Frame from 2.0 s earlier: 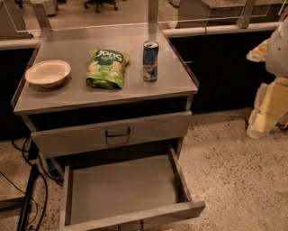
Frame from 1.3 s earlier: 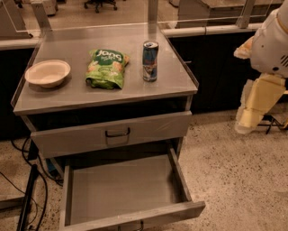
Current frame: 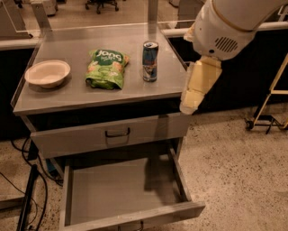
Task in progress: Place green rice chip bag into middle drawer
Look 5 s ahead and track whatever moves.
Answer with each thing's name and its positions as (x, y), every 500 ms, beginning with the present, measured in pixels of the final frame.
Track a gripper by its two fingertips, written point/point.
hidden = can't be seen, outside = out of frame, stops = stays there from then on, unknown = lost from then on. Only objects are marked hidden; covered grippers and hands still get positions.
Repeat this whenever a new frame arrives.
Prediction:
robot gripper: (187, 111)/(185, 37) (177, 104)/(175, 33) (172, 97)/(171, 27) (164, 84)/(163, 21) (158, 79)/(157, 18) (146, 75)/(144, 16) (139, 71)/(136, 16) (132, 68)/(129, 16) (126, 65)/(122, 16) (118, 64)/(116, 17) (113, 62)/(109, 19)

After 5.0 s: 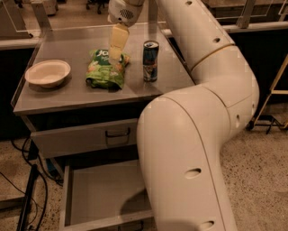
robot gripper: (113, 62)/(109, 19) (111, 63)/(108, 22) (110, 67)/(108, 27) (109, 70)/(109, 32) (108, 74)/(109, 37) (104, 74)/(106, 39) (101, 73)/(103, 38) (100, 75)/(102, 39) (99, 77)/(100, 41) (101, 78)/(103, 44) (99, 79)/(101, 48)

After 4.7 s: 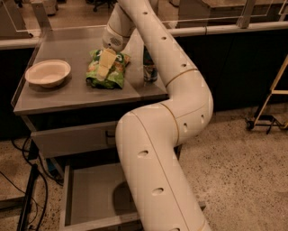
green rice chip bag: (107, 69) (106, 69) (104, 68) (103, 68) (103, 68) (102, 67) (101, 62) (101, 57) (99, 53) (94, 50) (90, 50)
robot gripper: (100, 79)/(103, 45) (98, 79)/(101, 49) (95, 76)/(97, 59) (95, 76)/(97, 62) (95, 76)/(96, 64) (94, 75)/(95, 64) (94, 70)/(95, 59) (94, 64)/(94, 53) (92, 60)/(93, 50) (88, 57)/(89, 46) (85, 56)/(86, 45)

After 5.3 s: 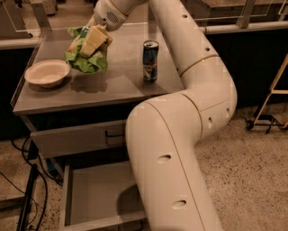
green rice chip bag: (88, 50) (88, 49) (90, 44) (89, 55) (87, 59) (85, 76) (83, 94) (83, 122) (83, 131) (83, 148) (83, 162)
robot gripper: (83, 55)/(84, 45) (83, 54)/(84, 44) (86, 49)/(86, 38) (84, 60)/(85, 48) (83, 65)/(84, 52) (81, 82)/(82, 70) (79, 100)/(81, 87) (79, 127)/(81, 114) (80, 137)/(81, 124) (80, 153)/(81, 140) (80, 165)/(82, 154)

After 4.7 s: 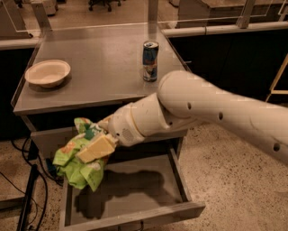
green rice chip bag: (83, 154) (83, 166) (84, 178) (86, 190) (91, 197) (93, 197) (98, 195) (104, 193) (107, 192) (112, 191) (115, 189)
robot gripper: (80, 158)/(81, 146) (81, 169)/(82, 158) (81, 180)/(83, 169) (84, 192)/(85, 182) (88, 197)/(89, 188) (89, 197)/(90, 188) (93, 194)/(94, 186) (98, 191)/(99, 184) (101, 189)/(102, 183) (106, 188)/(106, 181) (109, 186)/(109, 180)

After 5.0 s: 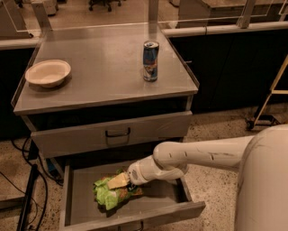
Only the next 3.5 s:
green rice chip bag: (115, 189) (117, 190) (120, 191) (120, 191) (120, 194) (120, 194) (120, 194) (120, 200)
robot gripper: (109, 186)/(109, 180) (111, 185)/(111, 180) (113, 185)/(113, 180) (113, 185)/(114, 180) (112, 188)/(113, 183) (112, 188)/(113, 183) (112, 188)/(113, 183) (107, 188)/(119, 185)

